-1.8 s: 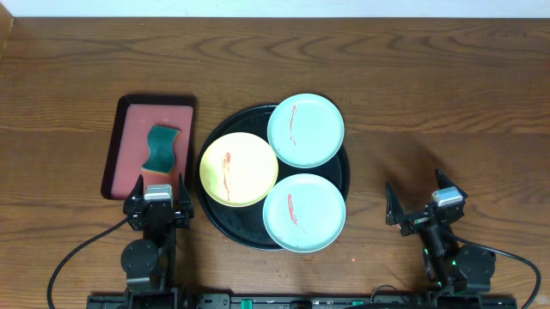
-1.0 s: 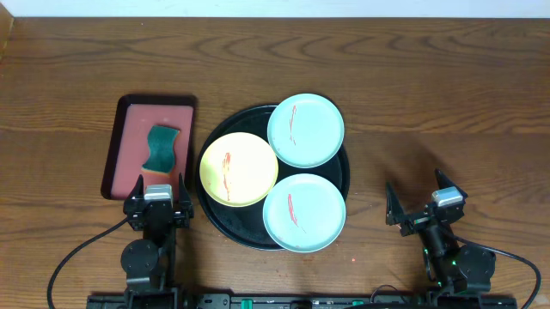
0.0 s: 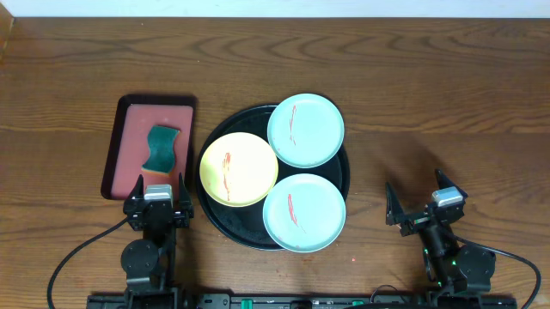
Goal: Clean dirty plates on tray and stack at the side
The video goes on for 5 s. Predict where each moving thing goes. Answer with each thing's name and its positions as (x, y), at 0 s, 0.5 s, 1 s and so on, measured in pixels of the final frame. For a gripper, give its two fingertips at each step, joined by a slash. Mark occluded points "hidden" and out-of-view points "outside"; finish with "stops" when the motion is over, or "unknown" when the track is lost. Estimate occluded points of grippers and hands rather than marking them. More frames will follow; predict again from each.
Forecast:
robot's left gripper: (144, 177)/(181, 177) (145, 177)/(182, 176) (140, 162)/(178, 162) (143, 119)/(182, 123) (145, 89)/(182, 91) (149, 91)/(186, 94) (113, 126)/(150, 115) (122, 133)/(155, 124) (121, 130)/(154, 120) (121, 128)/(153, 118) (136, 139)/(164, 135)
robot's right gripper: (388, 184)/(433, 171) (391, 181)/(438, 169) (398, 174)/(446, 162) (401, 129)/(448, 120) (396, 113)/(439, 111) (391, 92)/(433, 91) (312, 114)/(342, 115) (266, 135)/(292, 131) (267, 175)/(284, 174) (273, 168)/(274, 168) (273, 167)/(273, 167)

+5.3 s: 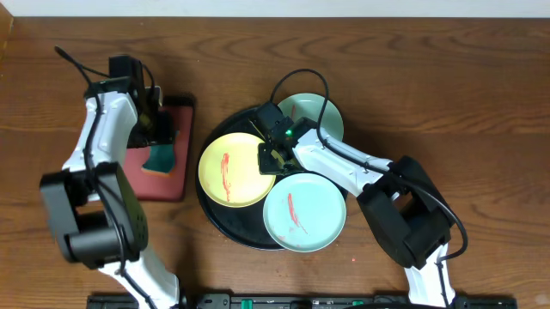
green sponge: (161, 150) (160, 151) (162, 150) (179, 145) (215, 167) (228, 171) (232, 170) (229, 171) (244, 168) (241, 173) (240, 174)
robot's left gripper: (147, 139)/(171, 138) (161, 150)/(165, 150) (157, 147)/(160, 146) (184, 137)/(186, 136) (219, 164)/(221, 164) (234, 169)/(236, 169) (235, 167)/(237, 167) (233, 178)/(236, 177) (248, 167)/(250, 167) (223, 164)/(226, 164) (255, 175)/(257, 175)

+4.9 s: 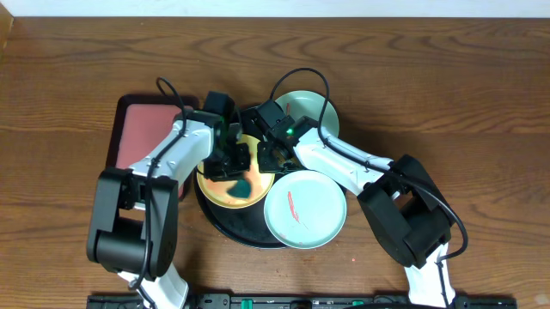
green sponge: (239, 177) (244, 165) (219, 152) (175, 141) (157, 141) stops
yellow plate: (235, 171) (235, 169) (235, 169) (235, 169) (241, 166) (245, 141) (248, 139) (252, 138) (255, 138) (312, 146) (374, 155)
robot's left gripper: (245, 177)/(247, 177) (251, 163)/(253, 163) (211, 152)/(213, 151) (169, 138)/(172, 138) (148, 140)/(151, 139) (149, 134)/(152, 134) stops
robot's right gripper: (272, 165)/(272, 165) (272, 165)/(272, 165) (272, 165)/(272, 165) (272, 166)/(272, 166) (275, 154)/(275, 154) (282, 127)/(282, 127) (285, 112)/(285, 112) (289, 110)/(289, 110) (290, 122)/(290, 122) (385, 115)/(385, 115) (447, 149)/(447, 149)

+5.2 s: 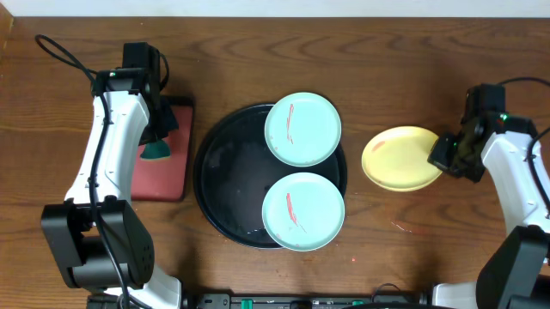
green sponge: (157, 138) (157, 137) (157, 136) (157, 136) (157, 136) (158, 136) (159, 136) (167, 136) (188, 147) (207, 162) (225, 179)
mint plate with short smear: (303, 212) (303, 212) (303, 212) (303, 212) (294, 211) (269, 204) (251, 195) (251, 195) (248, 193) stops
robot's left gripper: (150, 134)/(153, 133) (150, 132)/(153, 131) (150, 131)/(153, 130) (150, 131)/(153, 130) (150, 131)/(153, 130) (150, 131)/(153, 130) (152, 131)/(155, 130) (159, 132)/(161, 131) (181, 138)/(184, 138) (230, 179)/(232, 179) (245, 193)/(247, 193)
robot's right gripper: (442, 167)/(442, 167) (429, 168)/(441, 174) (357, 147)/(373, 146) (327, 187)/(342, 184) (331, 198)/(334, 197) (294, 186)/(294, 186) (281, 181)/(292, 179) (285, 184)/(293, 183) (284, 182)/(284, 182) stops

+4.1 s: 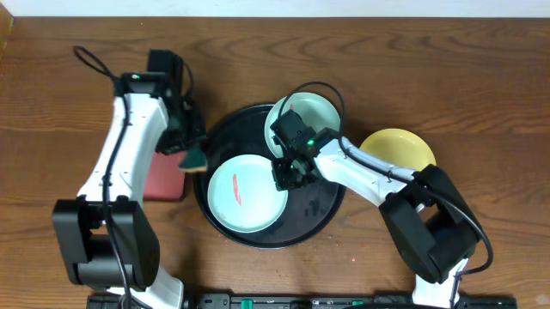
green sponge: (192, 149) (211, 166) (229, 182) (247, 198) (242, 193) (246, 190) (241, 193) (244, 198) (229, 195) (227, 154) (189, 140)
robot's left gripper: (190, 144)/(192, 143) (233, 184)/(236, 184) (254, 198)/(257, 198) (245, 197)/(247, 197) (237, 194)/(239, 194) (253, 188)/(256, 188) (232, 190)/(234, 189) (254, 197)/(256, 197) (223, 195)/(226, 194) (225, 146)/(228, 146) (173, 135)/(176, 134)

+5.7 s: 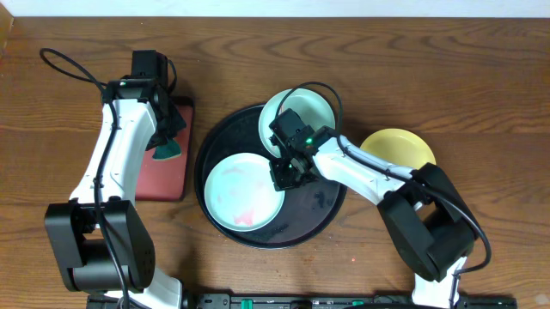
mint plate with short smear: (244, 192) (260, 165) (261, 142) (262, 127) (261, 135) (254, 160) (307, 131) (371, 135) (394, 154) (387, 155) (376, 152)
robot's right gripper: (280, 183)/(280, 183) (295, 151)/(295, 151) (297, 136)/(297, 136) (297, 120)/(297, 120) (297, 122)/(297, 122) (286, 151)/(286, 151) (347, 119)/(347, 119) (428, 139)/(428, 139) (432, 159)/(438, 162) (411, 150)/(423, 154) (402, 139)/(415, 143)

